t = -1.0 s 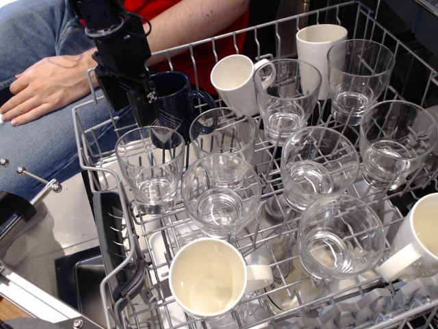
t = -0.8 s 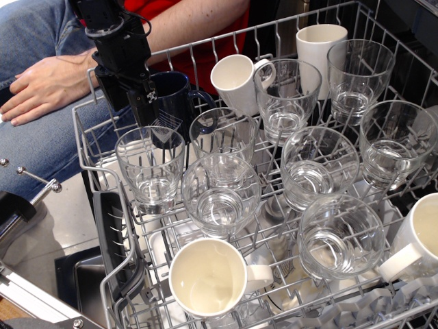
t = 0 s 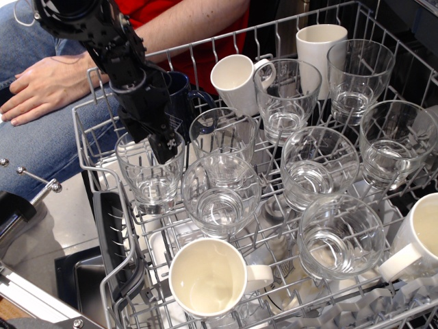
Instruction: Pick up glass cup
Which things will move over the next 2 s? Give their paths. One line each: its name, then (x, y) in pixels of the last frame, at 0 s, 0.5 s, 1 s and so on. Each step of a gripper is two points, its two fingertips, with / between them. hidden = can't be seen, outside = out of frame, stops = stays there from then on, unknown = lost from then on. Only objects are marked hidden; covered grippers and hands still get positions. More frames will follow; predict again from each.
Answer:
clear glass cup: (151, 169) (151, 169) (151, 170) (147, 165) (143, 157)
black robot gripper: (160, 163)/(174, 155) (163, 180)/(177, 172) (163, 191)/(179, 184) (161, 178)/(175, 174) (162, 162)/(173, 158)

